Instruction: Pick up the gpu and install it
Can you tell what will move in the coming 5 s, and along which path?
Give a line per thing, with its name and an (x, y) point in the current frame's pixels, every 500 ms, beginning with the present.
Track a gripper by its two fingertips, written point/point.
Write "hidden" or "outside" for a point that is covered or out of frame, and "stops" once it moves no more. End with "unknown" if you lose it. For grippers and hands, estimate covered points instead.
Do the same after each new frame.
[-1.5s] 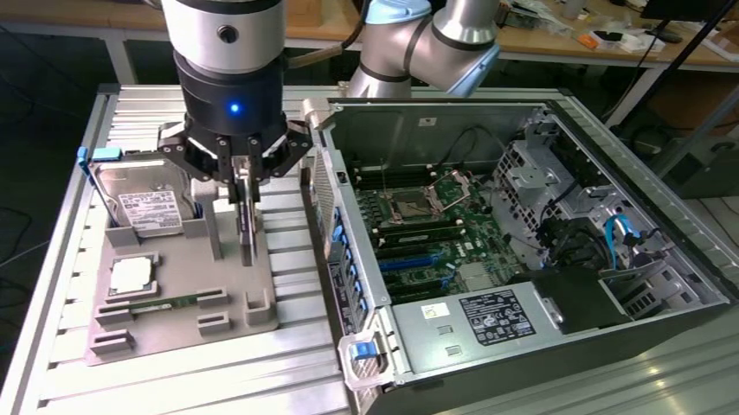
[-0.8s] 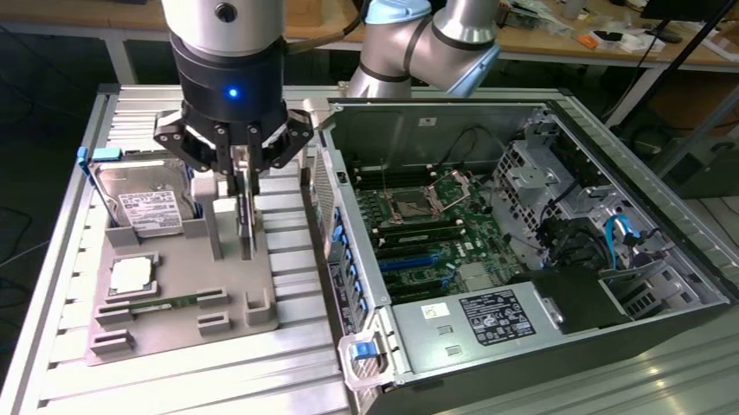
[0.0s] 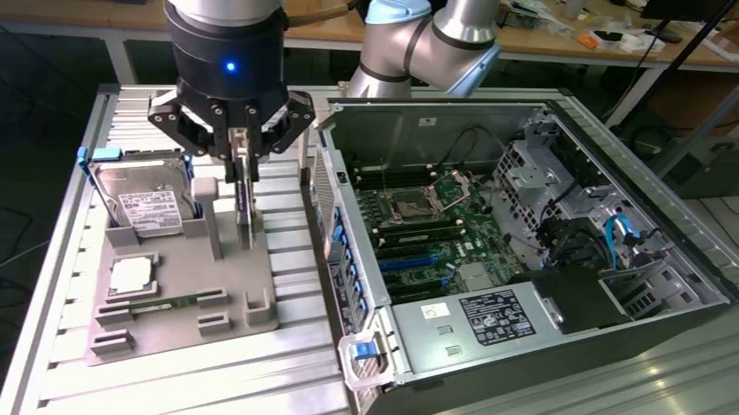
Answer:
graphics card with metal bracket: (244, 191) (243, 184) (242, 177) (242, 170) (241, 161) (241, 153) (242, 149) (256, 146) (267, 143) (274, 139) (280, 135)
gripper: (252, 173)/(235, 175) (252, 167)/(234, 168) (251, 160)/(233, 161) (250, 152)/(232, 153) (250, 144)/(231, 145) (249, 135)/(230, 136) (252, 130)/(232, 131) (267, 130)/(248, 130) (279, 130)/(260, 129) (280, 119)/(260, 118) (286, 117)/(266, 115)

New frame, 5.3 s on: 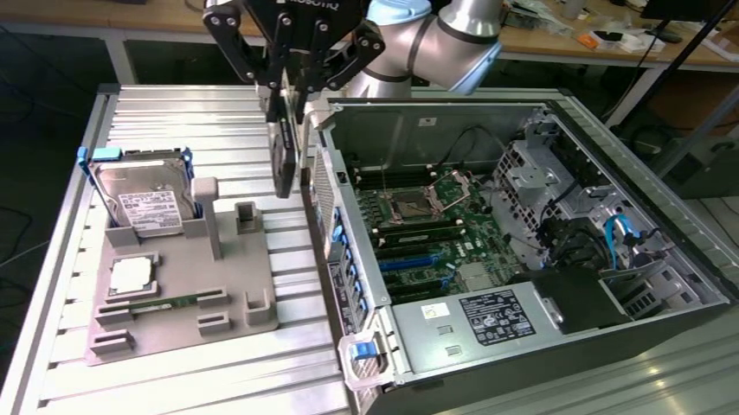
graphics card with metal bracket: (284, 133) (297, 134) (310, 135) (329, 136) (346, 138) (359, 139) (372, 141) (387, 142) (399, 143) (412, 145) (425, 146)
gripper: (291, 116)/(272, 115) (310, 116)/(292, 115) (324, 116)/(306, 115) (343, 118)/(325, 117) (356, 120)/(339, 119) (370, 122)/(353, 120) (383, 123)/(367, 122) (398, 124)/(382, 123) (411, 125)/(396, 124) (423, 127)/(407, 126) (435, 130)/(420, 129)

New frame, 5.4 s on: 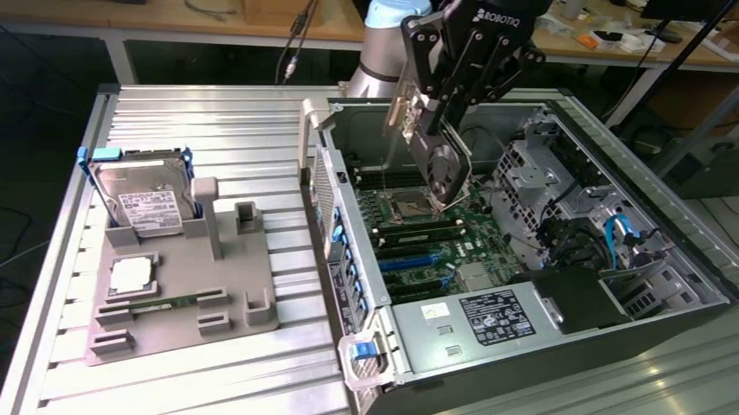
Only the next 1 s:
graphics card with metal bracket: (435, 146) (444, 143) (449, 141)
gripper: (444, 130)/(429, 129) (452, 127)/(438, 126) (462, 125)/(448, 123)

